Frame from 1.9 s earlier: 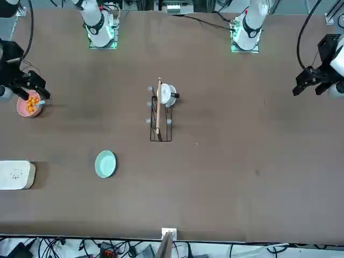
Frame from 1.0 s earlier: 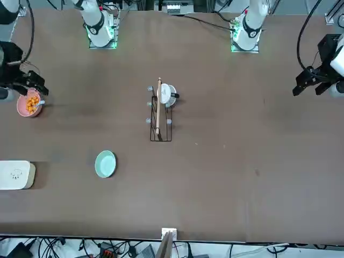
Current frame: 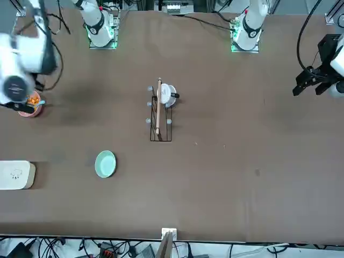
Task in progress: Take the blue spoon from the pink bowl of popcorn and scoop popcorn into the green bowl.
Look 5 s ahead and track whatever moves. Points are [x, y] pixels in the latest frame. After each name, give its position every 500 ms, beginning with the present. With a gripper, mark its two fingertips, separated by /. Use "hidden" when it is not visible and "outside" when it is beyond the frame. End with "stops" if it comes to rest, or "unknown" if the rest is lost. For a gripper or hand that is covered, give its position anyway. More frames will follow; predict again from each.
left gripper: [43, 89]/[29, 88] [40, 91]/[33, 95] [37, 93]/[37, 103] [35, 95]/[39, 106] [37, 97]/[40, 104] [38, 98]/[40, 103] [38, 99]/[40, 102] [39, 99]/[40, 102] [39, 99]/[40, 102] [38, 98]/[40, 101] [35, 97]/[38, 100]

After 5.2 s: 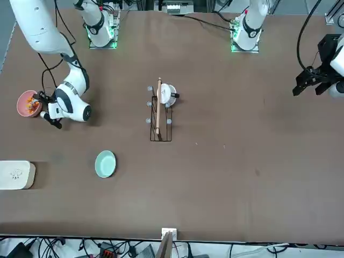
blue spoon: [35, 102] [33, 106] [35, 117] [44, 133] [62, 145] [81, 152] [96, 159] [104, 159] [110, 156] hidden hidden
orange popcorn piece: [30, 105] [28, 109] [30, 120] [40, 136] [57, 149] [76, 157] [92, 166] [101, 166] [105, 168] [104, 174] [104, 174]
orange popcorn piece: [32, 104] [29, 109] [32, 119] [42, 135] [59, 148] [78, 155] [93, 164] [102, 163] [106, 159] hidden [106, 159]
left gripper: [34, 97]/[37, 100] [34, 101]/[36, 104] [37, 110]/[39, 113] [48, 124]/[49, 128] [66, 134]/[67, 138] [84, 139]/[86, 143] [97, 147]/[100, 149] [103, 147]/[107, 149] [105, 142]/[109, 144] [88, 134]/[92, 136] [55, 124]/[59, 126]

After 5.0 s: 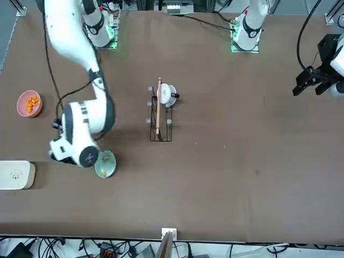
left gripper: [55, 124]/[59, 126] [30, 120]/[33, 122] [24, 112]/[33, 115] [19, 103]/[32, 108] [20, 97]/[31, 104] [36, 103]/[28, 106] [48, 106]/[26, 106] [45, 103]/[23, 102] [44, 100]/[22, 99] [48, 94]/[26, 94] [50, 82]/[28, 83]

